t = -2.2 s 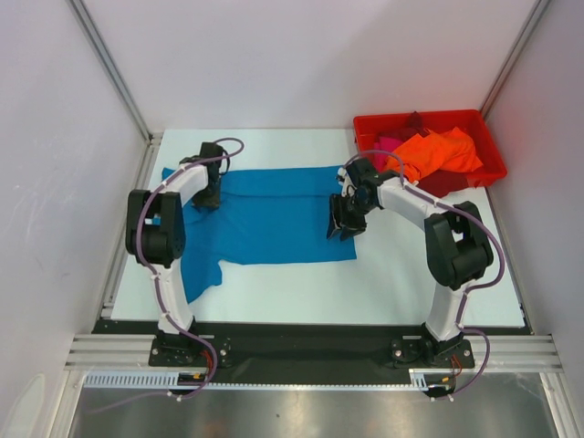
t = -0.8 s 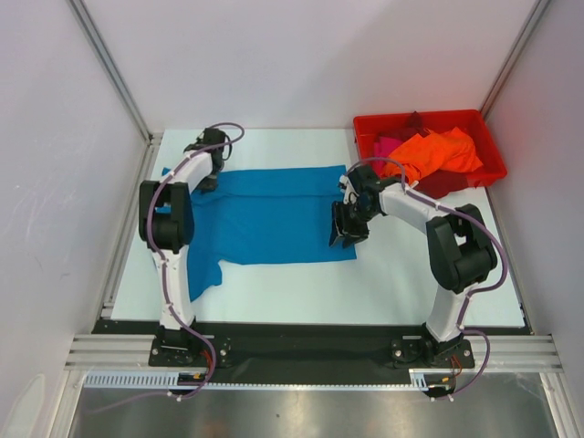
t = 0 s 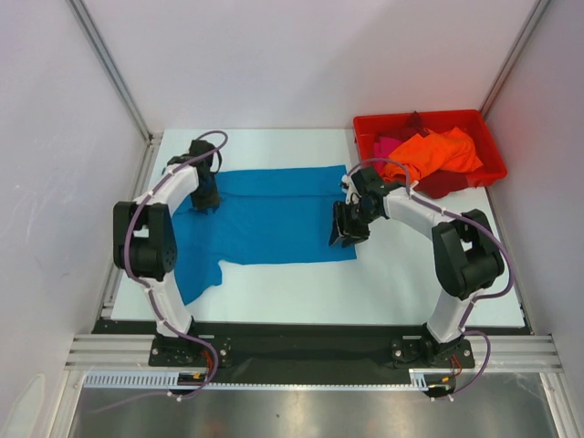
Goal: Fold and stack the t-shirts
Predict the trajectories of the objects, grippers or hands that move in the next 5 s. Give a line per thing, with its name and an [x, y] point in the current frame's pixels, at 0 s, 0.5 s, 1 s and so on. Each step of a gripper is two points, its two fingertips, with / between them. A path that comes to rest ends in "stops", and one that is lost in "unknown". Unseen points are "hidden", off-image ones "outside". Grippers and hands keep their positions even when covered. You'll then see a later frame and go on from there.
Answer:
robot's left gripper: [207, 212]/[212, 211] [198, 215]/[208, 211] [199, 205]/[209, 201] [202, 201]/[209, 197] [205, 198]/[205, 198] [210, 213]/[210, 213] [206, 214]/[208, 213] [171, 216]/[185, 205] [164, 218]/[182, 208] [168, 213]/[185, 204] [175, 214]/[187, 208]

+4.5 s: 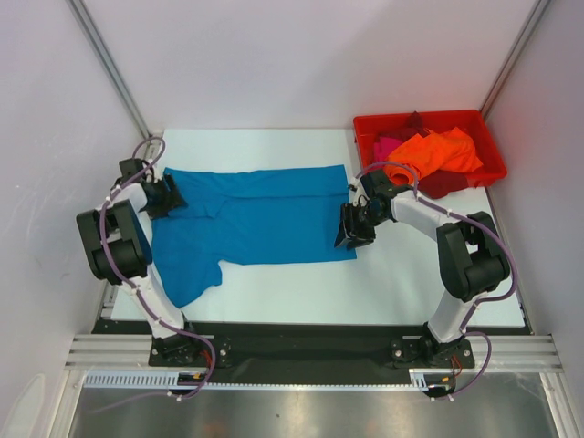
robot's left gripper: [169, 213]/[186, 205] [176, 214]/[186, 208] [172, 216]/[181, 210] [169, 215]/[180, 203] [172, 215]/[184, 203] [173, 214]/[184, 202] [176, 210]/[186, 198] [181, 217]/[190, 206] [180, 216]/[189, 204] [170, 223]/[177, 213] [163, 206]/[171, 199]
robot's right gripper: [336, 245]/[347, 247] [336, 245]/[347, 247] [336, 245]/[347, 247] [336, 245]/[347, 247] [337, 245]/[347, 247] [337, 246]/[347, 247] [337, 246]/[346, 247] [336, 246]/[346, 248] [336, 246]/[346, 248] [335, 246]/[344, 248] [268, 202]/[275, 203]

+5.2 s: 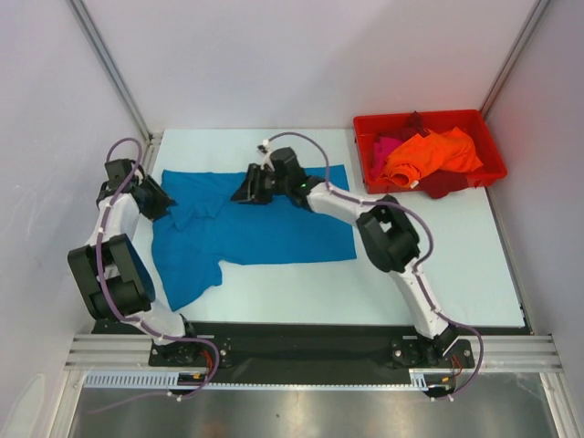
robot's left gripper: [168, 211]/[176, 204] [174, 224]/[179, 219] [176, 226]/[180, 222] [176, 227]/[180, 223] [175, 229]/[179, 224] [175, 230]/[179, 225] [167, 225]/[174, 219] [173, 206]/[180, 199] [186, 188]/[189, 183] [177, 181]/[180, 176] [156, 191]/[174, 173]
robot's right gripper: [231, 200]/[238, 202] [204, 225]/[207, 225] [211, 218]/[217, 218] [210, 215]/[215, 215] [215, 215]/[215, 215] [215, 203]/[215, 203] [222, 219]/[228, 219] [291, 188]/[301, 189] [323, 172]/[333, 172] [332, 175]/[342, 174] [328, 178]/[349, 177]

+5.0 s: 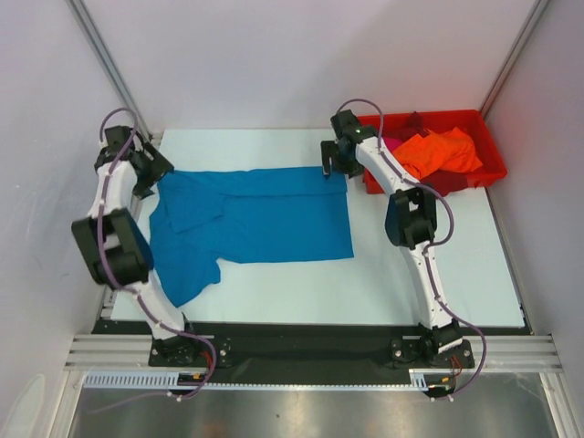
blue t-shirt: [245, 224] [245, 224] [245, 224] [245, 224] [245, 224] [245, 222] [245, 222] [245, 221] [246, 221] [249, 221] [250, 212]
robot's left gripper: [153, 192]/[172, 173] [165, 283]/[173, 262] [170, 311]/[171, 297] [172, 318]/[172, 301] [172, 306]/[172, 306] [167, 286]/[167, 286] [168, 280]/[168, 280] [166, 280]/[166, 280] [159, 281]/[159, 281] [151, 259]/[151, 259] [153, 211]/[153, 211]
robot's right gripper: [327, 178]/[349, 177] [304, 227]/[327, 222] [316, 236]/[338, 237] [314, 237]/[335, 237] [320, 249]/[342, 249] [354, 257]/[370, 260] [349, 252]/[361, 258] [345, 252]/[354, 257] [350, 258]/[350, 258] [354, 256]/[354, 256] [351, 238]/[351, 238]

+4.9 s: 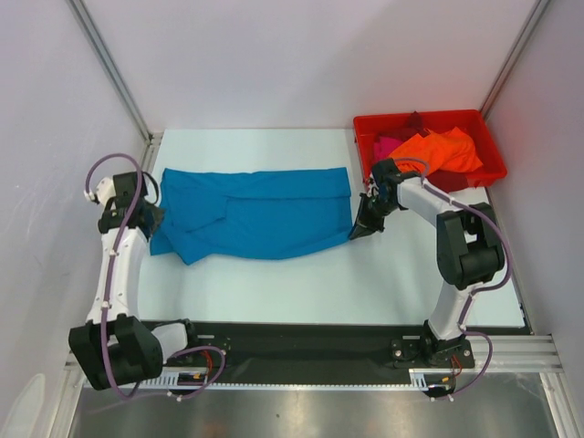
blue t-shirt: [249, 214] [252, 206] [251, 203] stops
robot's left gripper: [154, 222]/[154, 222] [155, 195]/[155, 195] [159, 183]/[159, 183] [160, 175]/[160, 175] [163, 171]/[163, 171] [168, 173]/[168, 173] [167, 169]/[167, 169] [167, 170]/[167, 170] [168, 172]/[180, 162] [153, 198]/[160, 191] [143, 241]/[153, 224]
robot's right gripper: [351, 238]/[351, 238] [350, 235]/[350, 235] [349, 224]/[349, 224] [347, 214]/[347, 214] [351, 210]/[351, 210] [350, 208]/[350, 208] [348, 200]/[348, 200] [354, 209]/[354, 209] [353, 199]/[366, 204] [331, 211]/[344, 213] [332, 233]/[346, 234]

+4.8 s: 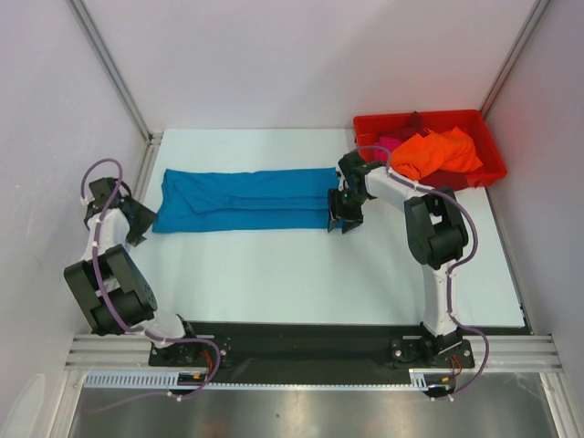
blue t-shirt: [253, 200] [253, 200] [253, 200] [252, 200] [250, 210] [246, 223] stops
robot's left gripper: [144, 237]/[155, 223] [153, 244]/[162, 227] [156, 235]/[160, 226] [158, 230]/[158, 230] [151, 237]/[151, 237] [133, 256]/[143, 240] [170, 231]/[180, 221] [186, 236]/[194, 226] [194, 216]/[195, 215] [197, 205]/[214, 190] [184, 206]/[197, 195]
robot's right gripper: [330, 230]/[343, 231] [342, 231]/[359, 234] [344, 224]/[358, 229] [351, 225]/[353, 226] [350, 235]/[350, 235] [347, 251]/[359, 253] [338, 234]/[342, 235] [340, 231]/[345, 232] [347, 225]/[351, 226] [348, 232]/[353, 233] [332, 222]/[341, 224]

